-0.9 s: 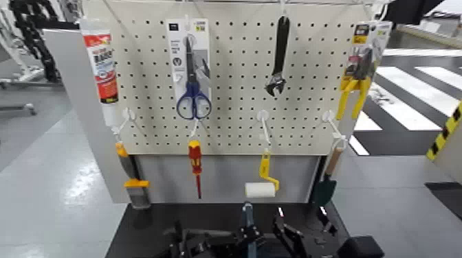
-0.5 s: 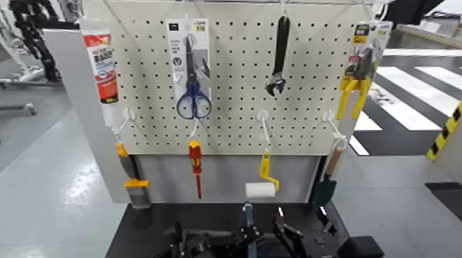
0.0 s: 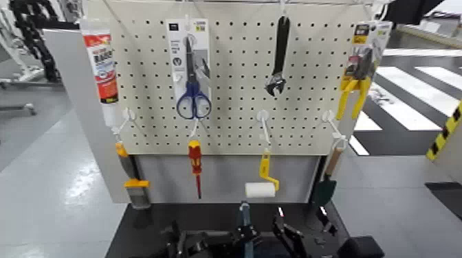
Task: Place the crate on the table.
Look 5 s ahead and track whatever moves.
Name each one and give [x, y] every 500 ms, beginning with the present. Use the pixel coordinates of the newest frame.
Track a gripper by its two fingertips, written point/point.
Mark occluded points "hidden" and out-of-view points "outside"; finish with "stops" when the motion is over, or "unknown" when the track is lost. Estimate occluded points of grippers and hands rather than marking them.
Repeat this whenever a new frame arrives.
dark blue crate with handle: [247, 254] [238, 252] [233, 249] [229, 247] [225, 245] stops
left gripper: [255, 231]/[250, 239] [246, 226]/[242, 235] [241, 220]/[237, 230] [236, 216]/[233, 225] [232, 213]/[229, 221] [232, 210]/[228, 219] [232, 204]/[226, 219] [226, 198]/[217, 222] [213, 200]/[205, 223] [178, 203]/[189, 218] [143, 206]/[173, 212]

